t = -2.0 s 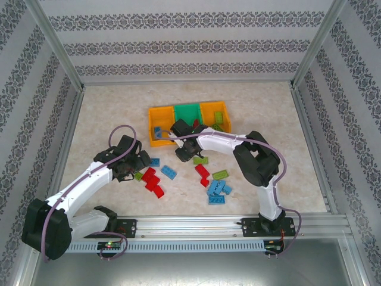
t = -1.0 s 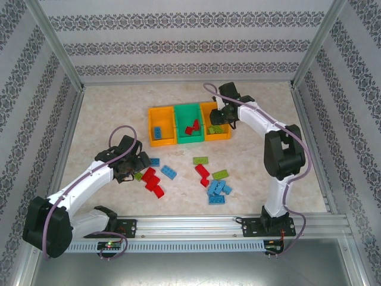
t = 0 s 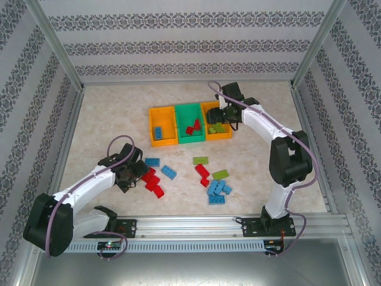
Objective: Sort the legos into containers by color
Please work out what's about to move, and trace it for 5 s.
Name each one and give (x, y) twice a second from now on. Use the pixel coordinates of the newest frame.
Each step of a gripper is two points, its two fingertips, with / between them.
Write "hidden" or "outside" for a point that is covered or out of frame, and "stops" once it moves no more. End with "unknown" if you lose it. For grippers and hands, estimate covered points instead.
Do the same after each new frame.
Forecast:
long lime green brick: (220, 175) (220, 175) (220, 175) (220, 175) (220, 175) (220, 175) (220, 175) (220, 175) (223, 170) (224, 168) (224, 167)
robot's left gripper: (130, 184)/(144, 172) (132, 182)/(144, 172) (133, 183)/(140, 177) (133, 181)/(139, 177) (160, 151)/(166, 149) (205, 119)/(211, 119) (211, 121)/(221, 120) (204, 122)/(223, 119) (195, 126)/(215, 124) (191, 128)/(210, 125) (185, 130)/(205, 127)
robot's right gripper: (210, 119)/(224, 118) (211, 118)/(224, 117) (212, 119)/(226, 118) (219, 123)/(233, 122) (226, 139)/(240, 140) (229, 147)/(243, 150) (222, 157)/(239, 159) (214, 173)/(230, 171) (219, 175)/(231, 174) (222, 165)/(236, 166) (217, 164)/(235, 167)

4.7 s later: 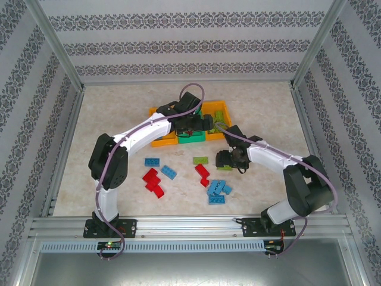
long lime green brick: (224, 167) (224, 167) hidden hidden hidden (212, 117) stops
robot's left gripper: (189, 128)/(209, 126) (182, 131)/(201, 128) (177, 131)/(197, 127) (170, 133)/(190, 130) (171, 143)/(192, 141) (182, 154)/(202, 155) (187, 159)/(207, 159) (190, 160)/(209, 159) (192, 160)/(211, 161) (190, 162)/(207, 163) (191, 161)/(204, 163)
robot's right gripper: (221, 164)/(237, 165) (216, 166)/(234, 169) (219, 167)/(234, 169) (217, 155)/(231, 157) (216, 121)/(229, 123) (210, 116)/(226, 118) (214, 115)/(232, 117) (232, 130)/(251, 134) (236, 135)/(255, 140) (239, 135)/(258, 140) (240, 136)/(259, 142)

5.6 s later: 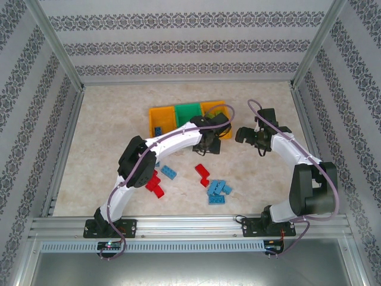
long red brick: (202, 171) (202, 171) (202, 171) (202, 171) (202, 171) (202, 171) hidden hidden hidden (187, 119) (188, 118)
robot's left gripper: (200, 149)/(213, 151) (207, 128)/(219, 130) (206, 119)/(219, 119) (206, 116)/(221, 113) (206, 115)/(224, 111) (198, 119)/(217, 115) (170, 125)/(189, 119) (144, 132)/(162, 122) (133, 139)/(153, 131) (131, 155)/(151, 149) (137, 162)/(157, 158)
robot's right gripper: (240, 138)/(259, 144) (240, 145)/(259, 151) (240, 151)/(257, 158) (239, 151)/(257, 158) (232, 156)/(250, 161) (213, 175)/(230, 173) (199, 176)/(212, 170) (200, 173)/(205, 170) (197, 134)/(202, 132) (186, 116)/(193, 117) (186, 114)/(199, 115)

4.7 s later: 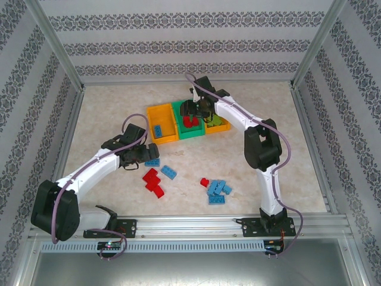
orange bin: (162, 124) (162, 124) (162, 124) (163, 126) (163, 130) (163, 134) stops
green bin: (188, 119) (188, 119) (189, 119) (189, 120) (190, 125) (190, 130) stops
orange bin: (214, 114) (214, 114) (214, 114) (215, 116) (216, 121) (217, 126) stops
small lime green brick: (215, 120) (215, 120) (215, 120) hidden hidden hidden hidden hidden hidden (218, 132) (218, 132)
long lime green brick: (213, 118) (213, 118) (213, 118) hidden hidden hidden hidden hidden hidden (214, 127) (214, 127)
long red brick: (187, 119) (188, 118) (188, 118) (189, 120) (190, 124) (190, 128) stops
long blue brick: (152, 162) (152, 162) (152, 162) (152, 162) hidden hidden hidden hidden hidden (165, 138) (165, 138)
robot's left gripper: (133, 159)/(154, 154) (140, 164)/(160, 161) (142, 164)/(162, 161) (143, 165)/(161, 163) (144, 165)/(160, 163) (146, 164)/(158, 163) (138, 166)/(151, 164) (152, 133)/(165, 131) (158, 133)/(174, 131) (151, 130)/(172, 127) (133, 136)/(154, 130)
robot's right gripper: (184, 113)/(195, 114) (195, 110)/(206, 110) (200, 120)/(209, 120) (202, 123)/(207, 123) (202, 134)/(207, 134) (200, 133)/(213, 133) (205, 133)/(218, 133) (201, 146)/(214, 143) (184, 159)/(198, 153) (168, 176)/(180, 164) (167, 181)/(177, 170)

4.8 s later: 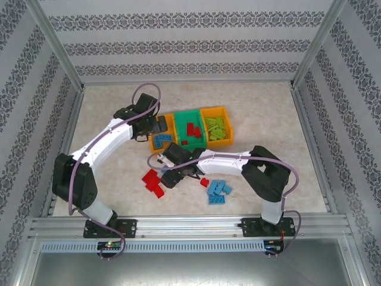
long blue brick: (168, 172) (167, 161) (166, 150) (165, 132) hidden (167, 132) stops
robot's left gripper: (140, 132)/(161, 127) (130, 139)/(151, 133) (128, 142)/(149, 135) (126, 147)/(146, 140) (125, 154)/(146, 147) (145, 151)/(166, 151) (186, 163)/(203, 174) (195, 171)/(211, 182) (195, 172)/(210, 183) (192, 171)/(204, 180) (192, 173)/(205, 181)
robot's right gripper: (166, 181)/(177, 169) (170, 177)/(175, 171) (168, 165)/(172, 161) (164, 132)/(169, 130) (159, 130)/(171, 128) (180, 135)/(197, 129) (230, 151)/(249, 156) (233, 151)/(251, 156) stops

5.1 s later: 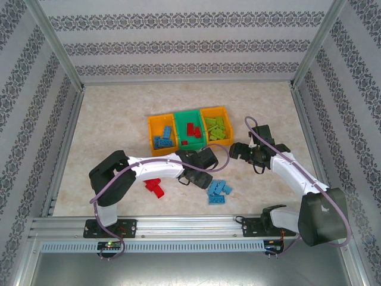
robot's left gripper: (193, 174)/(205, 182) (195, 177)/(202, 182) (197, 166)/(203, 169) (184, 126)/(190, 127) (184, 127)/(194, 129) (176, 131)/(194, 133) (172, 136)/(190, 139) (171, 137)/(189, 139) (169, 139)/(188, 141) (168, 139)/(186, 141) (146, 142)/(168, 141)
robot's right gripper: (233, 153)/(251, 159) (233, 153)/(251, 158) (233, 153)/(251, 159) (230, 157)/(247, 162) (219, 169)/(236, 170) (220, 180)/(233, 181) (220, 189)/(234, 189) (226, 194)/(238, 193) (225, 188)/(235, 188) (227, 184)/(232, 184) (201, 151)/(206, 151)

